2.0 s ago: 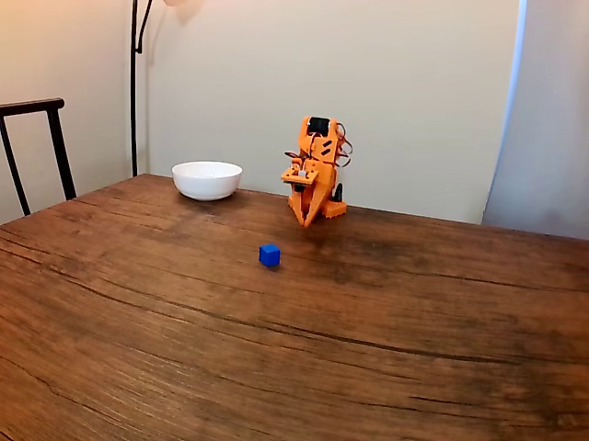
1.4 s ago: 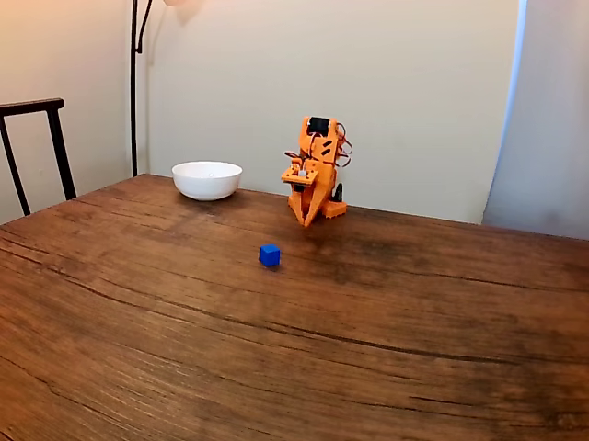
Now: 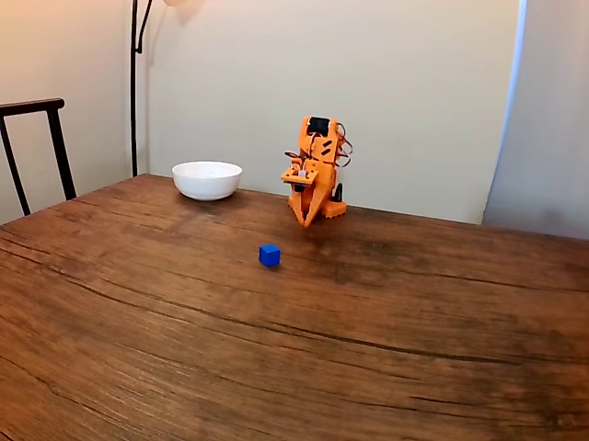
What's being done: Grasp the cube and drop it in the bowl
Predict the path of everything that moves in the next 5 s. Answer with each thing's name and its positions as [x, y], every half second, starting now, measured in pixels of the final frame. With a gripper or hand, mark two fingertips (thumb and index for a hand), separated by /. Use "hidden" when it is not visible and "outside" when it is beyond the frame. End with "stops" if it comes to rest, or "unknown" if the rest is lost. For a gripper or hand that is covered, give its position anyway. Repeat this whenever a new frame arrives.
gripper: [304, 220]/[304, 220] [304, 220]/[304, 220] [305, 215]/[305, 215] [303, 171]/[303, 171] [289, 136]/[289, 136] [272, 132]/[272, 132] [254, 151]/[254, 151] [251, 178]/[251, 178] [263, 199]/[263, 199] [264, 221]/[254, 218] [275, 240]/[257, 232]

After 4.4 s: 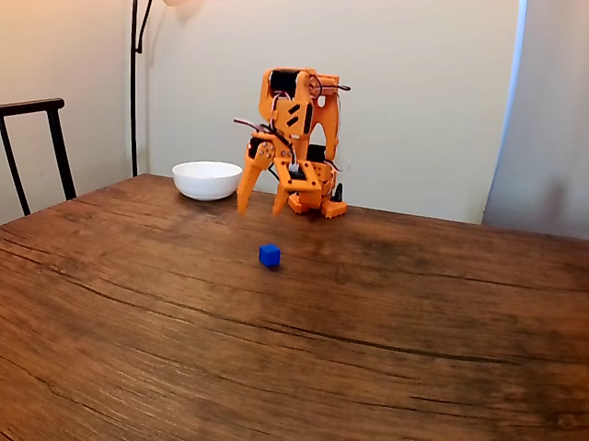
blue cube: [270, 255] [270, 255] [270, 255] [270, 255] [270, 255] [275, 254] [275, 245] [262, 218] [242, 148] [233, 123] [224, 134]
gripper: [264, 218]/[256, 215] [272, 236]/[255, 228] [279, 251]/[258, 241] [284, 266]/[261, 253] [282, 272]/[260, 259] [280, 275]/[270, 269] [279, 275]/[273, 271] [261, 239]/[256, 237] [220, 139]/[223, 142] [213, 116]/[219, 120] [203, 117]/[210, 121]

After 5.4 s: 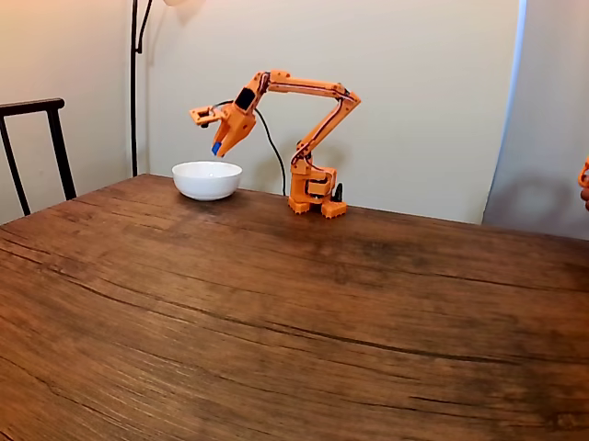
blue cube: [217, 148] [208, 164] hidden hidden hidden hidden hidden hidden hidden hidden hidden
human hand: [587, 186]/[583, 179] [583, 193]/[571, 186] outside outside outside outside outside outside outside outside outside
gripper: [198, 140]/[204, 144] [188, 156]/[195, 160] [191, 157]/[207, 165] [195, 116]/[205, 123] [230, 95]/[234, 102] [259, 95]/[256, 101] [288, 115]/[287, 115] [301, 140]/[301, 140] [299, 188]/[299, 188] [302, 211]/[302, 211] [303, 220]/[303, 220]

